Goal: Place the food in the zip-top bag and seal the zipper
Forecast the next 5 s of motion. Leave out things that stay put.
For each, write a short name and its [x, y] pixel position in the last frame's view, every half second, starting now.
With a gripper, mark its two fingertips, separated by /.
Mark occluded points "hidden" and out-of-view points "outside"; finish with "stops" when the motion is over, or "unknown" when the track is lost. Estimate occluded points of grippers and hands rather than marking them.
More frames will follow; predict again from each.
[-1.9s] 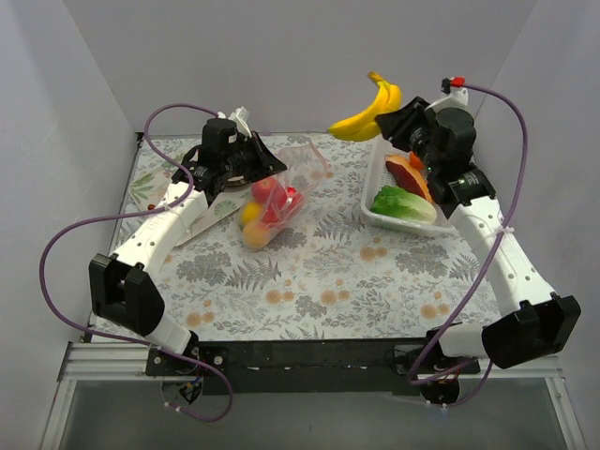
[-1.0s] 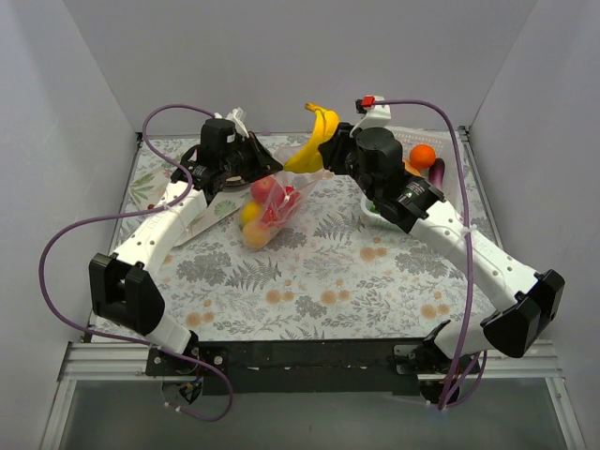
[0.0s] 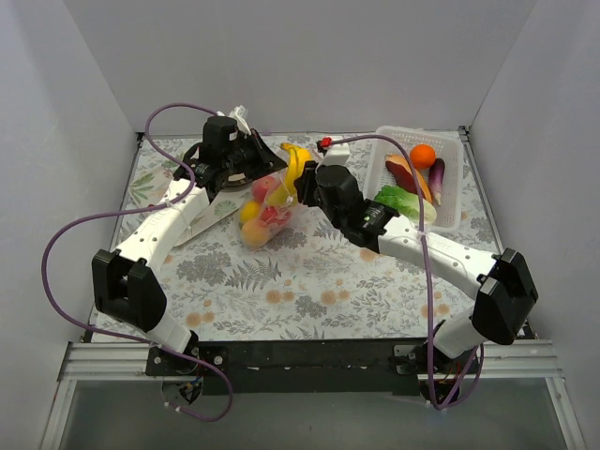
yellow banana bunch: [291, 175] [285, 209] [279, 215] stops
orange: [423, 156] [423, 156] [423, 156] [423, 156] [423, 156] [423, 156] [423, 152] [424, 140] [348, 140] [306, 161] [306, 176]
red tomato: [276, 214] [285, 195] [293, 189] stops
robot's right gripper: [298, 180]/[308, 179] [284, 180]/[311, 174] [316, 153]/[343, 151] [391, 140]/[419, 147] [408, 139]/[436, 147] [414, 149]/[440, 157] [418, 152]/[432, 156] [422, 133]/[438, 138] [350, 134]/[368, 135] [300, 158]/[319, 157] [305, 151]/[335, 148]

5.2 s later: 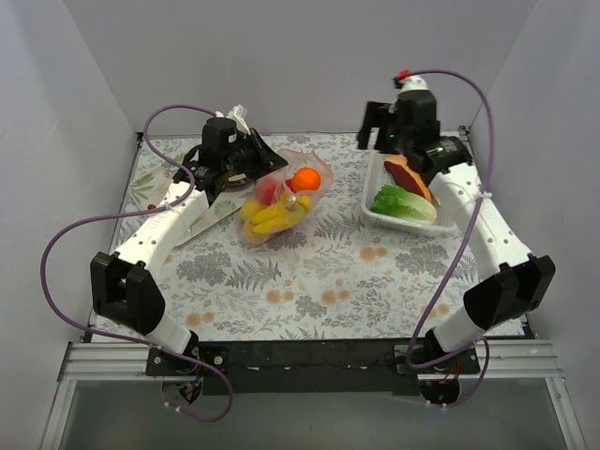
orange: [307, 181] [309, 180] [309, 181] [309, 183] [309, 183] [312, 184] [316, 189] [316, 194] [316, 196] [317, 197] [315, 201]
purple eggplant: hidden [437, 179] [437, 179] [436, 171] [430, 128] [335, 131] [305, 146] [303, 160] [296, 181] [290, 201] [288, 202]
yellow lemon: [252, 210] [255, 208] [256, 208] [256, 208] [256, 208] [260, 207] [266, 206] [268, 206] [268, 212] [267, 218] [264, 219]
red apple: [268, 190] [271, 189] [272, 189] [272, 189] [272, 189] [275, 190] [280, 192] hidden hidden hidden hidden
robot's left gripper: [285, 163]/[287, 162] [286, 162]/[288, 161] [287, 163]/[288, 162] [287, 165]/[288, 164] [287, 164]/[288, 163] [288, 164]/[290, 163] [289, 164]/[290, 163] [292, 165]/[293, 163] [292, 163]/[293, 162] [291, 171]/[292, 170] [290, 176]/[291, 175]
robot's right gripper: [358, 137]/[388, 139] [418, 172]/[435, 175] [424, 171]/[446, 174] [432, 177]/[437, 178] [428, 124]/[438, 126] [329, 135]/[337, 134] [296, 152]/[304, 150] [298, 158]/[308, 155] [291, 169]/[314, 162] [310, 141]/[340, 141] [324, 177]/[345, 173]

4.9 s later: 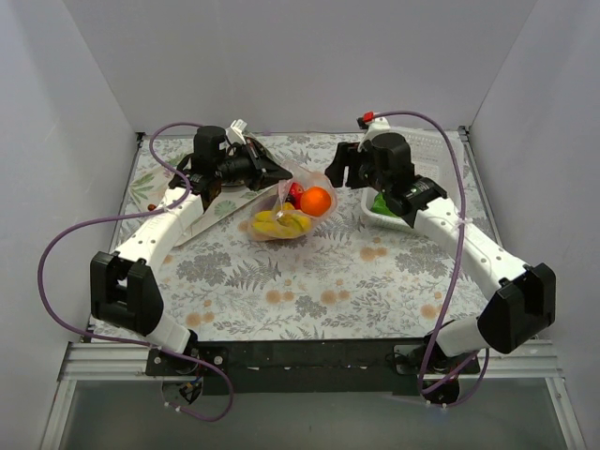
yellow banana bunch: [281, 224] [283, 222] [291, 214] [303, 213] [306, 213] [306, 214] [306, 213] [306, 213] [306, 213] [305, 213] [290, 209]
orange: [315, 201] [314, 198] [314, 180] [325, 181] [327, 182] [327, 184] [327, 184] [326, 184] [325, 184] [326, 185] [329, 202]
purple eggplant: [288, 202] [287, 201] [283, 194] [289, 195] [290, 196] [289, 197] [289, 197] [288, 198] [288, 198] [290, 198] [305, 200]
clear zip-top bag: [292, 202] [293, 201] [298, 191] [308, 192] [309, 192] [310, 193] [310, 193] [309, 193] [309, 193] [310, 194] [307, 201]
yellow lemon: [264, 219] [266, 219] [274, 217] hidden hidden hidden hidden hidden hidden hidden [280, 214]
peach: [262, 227] [265, 227] [277, 226] [285, 224] hidden hidden hidden hidden hidden hidden [280, 229]
red apple: hidden hidden hidden [297, 184] [299, 183] [299, 184] [299, 184] [298, 185] [298, 185] [299, 188] [301, 231]
red tomato: [297, 195] [297, 193] [300, 186] [313, 184] [315, 186] [315, 187] [315, 187] [315, 187] [315, 187] [315, 188] [318, 203]
robot's left gripper: [291, 175]/[291, 174] [290, 178]/[291, 176] [283, 183]/[298, 176] [261, 194]/[276, 203] [283, 213]/[297, 223] [287, 218]/[299, 226] [297, 216]/[308, 224] [294, 216]/[303, 221] [296, 215]/[304, 220] [298, 214]/[300, 215] [273, 193]/[275, 194]
robot's right gripper: [327, 170]/[349, 167] [319, 183]/[327, 181] [326, 148]/[326, 148] [330, 161]/[330, 161] [335, 159]/[335, 159] [335, 162]/[335, 162] [334, 162]/[334, 162] [334, 161]/[334, 161] [334, 161]/[334, 161] [335, 161]/[335, 161] [345, 185]/[345, 185]

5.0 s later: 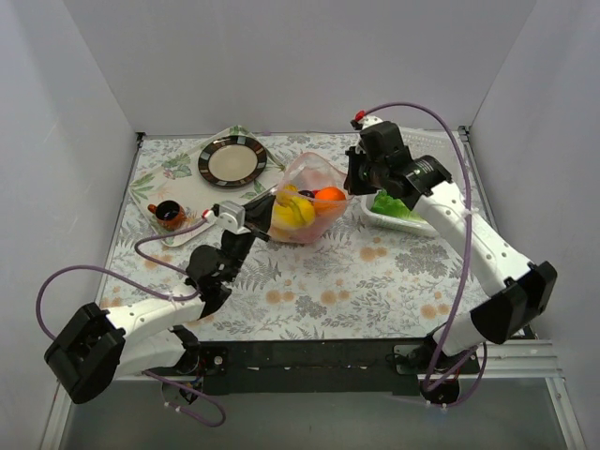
yellow banana bunch: [291, 209] [288, 210] [286, 215] [288, 212] [285, 209] [286, 212] [284, 214] [283, 212] [278, 208] [271, 198] [267, 195]
orange: [329, 202] [321, 212] [324, 223] [328, 221] [324, 219] [328, 219] [327, 222] [324, 226] [318, 224] [309, 214] [303, 209]
purple eggplant: [305, 200] [303, 205] [303, 211] [306, 209] [303, 207] [302, 209] [302, 210] [302, 210] [298, 207] [288, 200] [285, 197]
clear zip-top bag: [307, 201] [302, 206] [306, 214] [308, 214] [305, 213] [304, 214] [304, 216] [302, 217] [295, 212] [288, 204] [283, 201]
yellow lemon: [280, 214] [278, 217] [276, 218] [279, 213] [275, 211] [272, 216] [272, 215] [272, 213] [268, 206] [265, 197] [263, 195]
peach: [280, 229] [277, 235] [273, 229] [273, 224] [268, 221] [265, 225] [265, 224] [265, 221] [265, 216] [264, 210] [262, 205]
red apple: [301, 231] [300, 240] [297, 240] [297, 237] [292, 236] [290, 240] [290, 240] [288, 238] [283, 232] [278, 225] [276, 219]
red tomato: [318, 202] [313, 223] [316, 220] [315, 221] [311, 223] [312, 224] [312, 224] [309, 225] [303, 226] [291, 218] [288, 214]
robot's left gripper: [273, 193]/[275, 194] [266, 189]/[268, 190] [270, 196]/[271, 197] [275, 187]/[276, 188] [270, 185]/[271, 185] [272, 186]/[273, 187] [272, 189]/[273, 190] [271, 188]/[272, 189] [263, 179]/[264, 179] [246, 165]/[247, 164] [237, 164]/[238, 164]
robot's right gripper: [345, 185]/[345, 185] [327, 200]/[347, 190] [291, 151]/[303, 132] [264, 185]/[266, 175] [272, 180]/[274, 172] [271, 180]/[272, 172] [271, 189]/[272, 182] [270, 188]/[270, 187] [273, 187]/[273, 185] [288, 197]/[289, 195] [317, 217]/[318, 215]

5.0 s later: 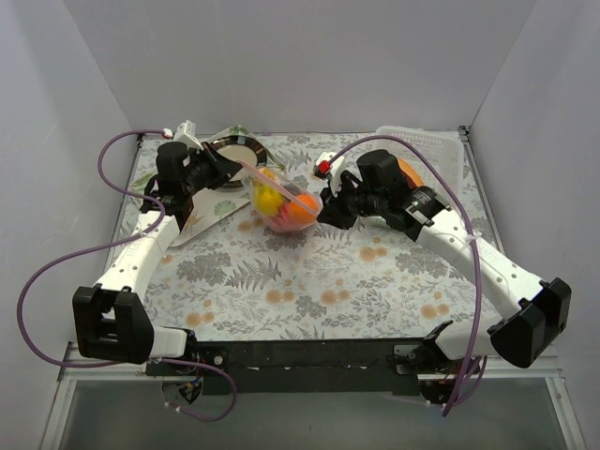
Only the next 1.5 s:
yellow banana bunch: [267, 195] [270, 199] [272, 253] [265, 271]
orange: [303, 209] [307, 215] [309, 279] [303, 294]
purple eggplant: [285, 197] [290, 202] [290, 230] [277, 244]
clear zip-top bag: [283, 201] [287, 203] [288, 251] [281, 263]
yellow lemon: [262, 195] [265, 199] [290, 209] [281, 216]
peach: [262, 204] [264, 208] [265, 216] [257, 225]
red apple: [276, 218] [278, 221] [305, 230] [301, 235]
red tomato: [288, 214] [292, 217] [302, 256] [298, 265]
robot's left gripper: [237, 165]/[239, 164] [243, 170]/[245, 169] [218, 185]/[243, 175] [219, 210]/[246, 202]
robot's right gripper: [318, 217]/[319, 215] [323, 225]/[324, 223] [315, 248]/[332, 227] [337, 220]/[365, 211]

